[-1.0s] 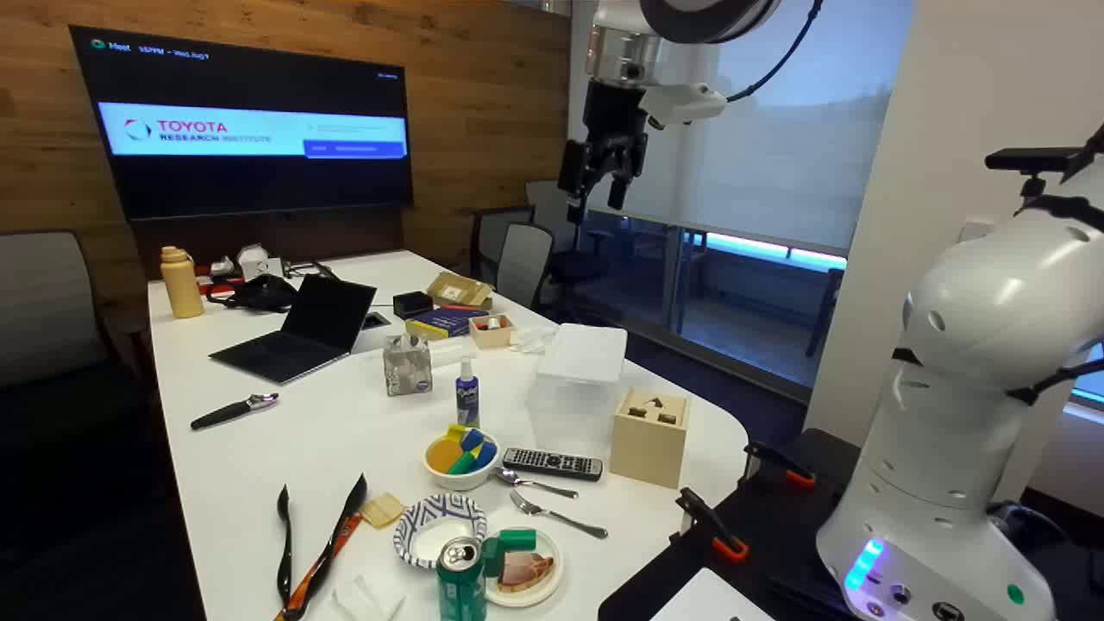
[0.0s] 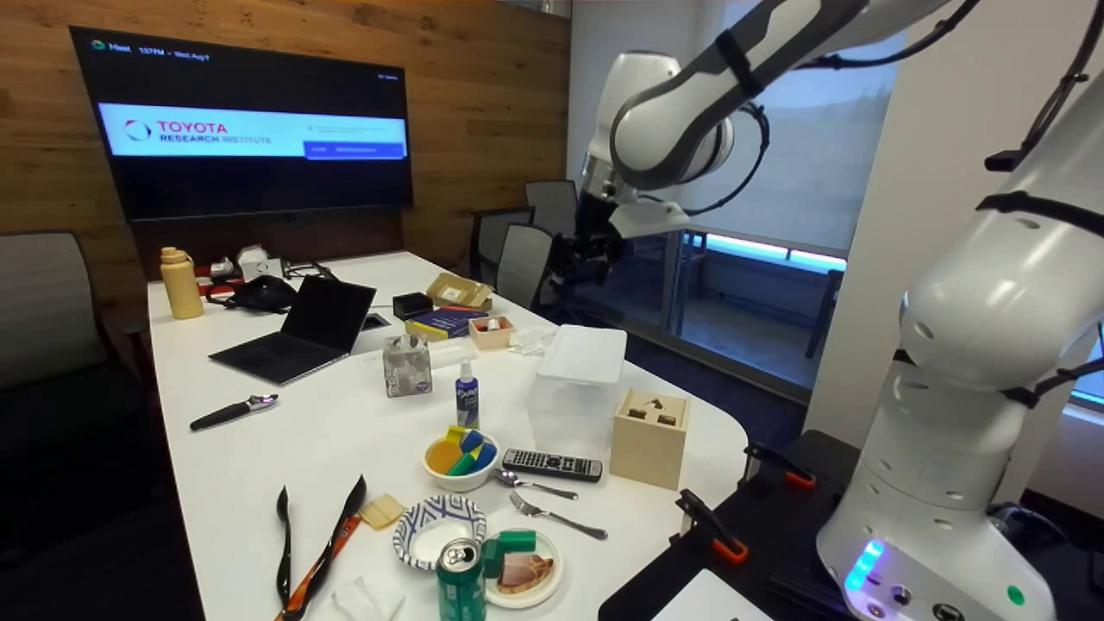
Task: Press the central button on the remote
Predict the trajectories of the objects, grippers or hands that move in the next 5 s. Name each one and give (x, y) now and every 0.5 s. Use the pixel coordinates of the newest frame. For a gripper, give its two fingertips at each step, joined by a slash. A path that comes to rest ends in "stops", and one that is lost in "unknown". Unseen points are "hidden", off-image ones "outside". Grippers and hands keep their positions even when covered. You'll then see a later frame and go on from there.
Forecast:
gripper: (594, 283)/(558, 293) (594, 361)/(553, 366) (584, 418)/(540, 415) (567, 448)/(523, 441) (562, 455)/(528, 449) (552, 450)/(543, 448) (549, 452)/(549, 451) stops

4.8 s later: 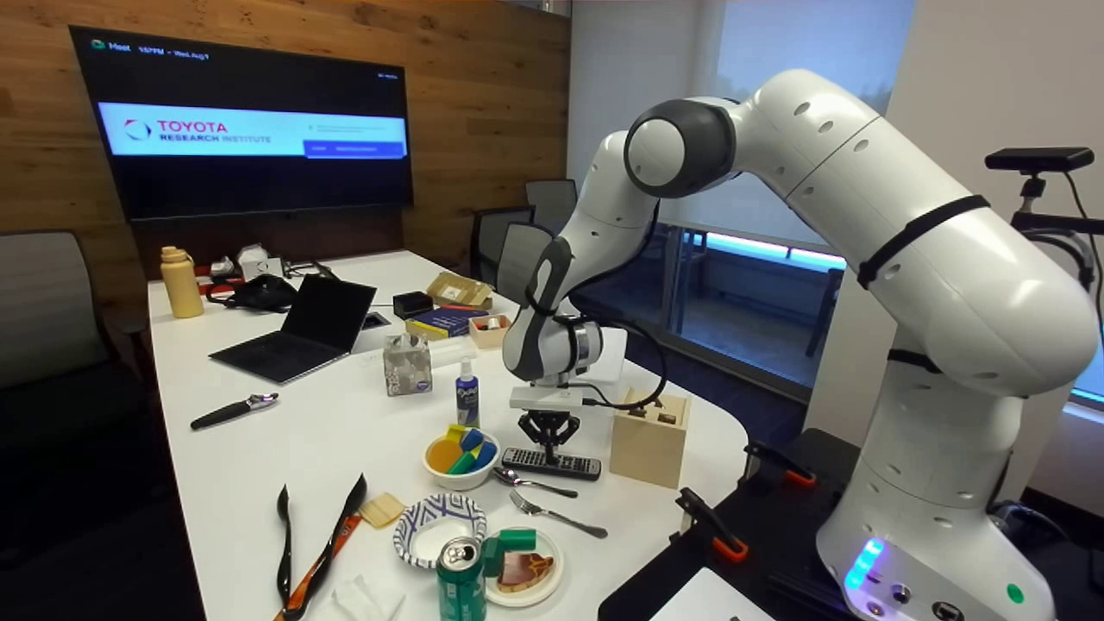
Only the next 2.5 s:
gripper: (550, 459)/(550, 459) (550, 459)/(549, 459) (547, 462)/(547, 462) (556, 441)/(554, 440) (555, 405)/(528, 402) (566, 385)/(522, 378)

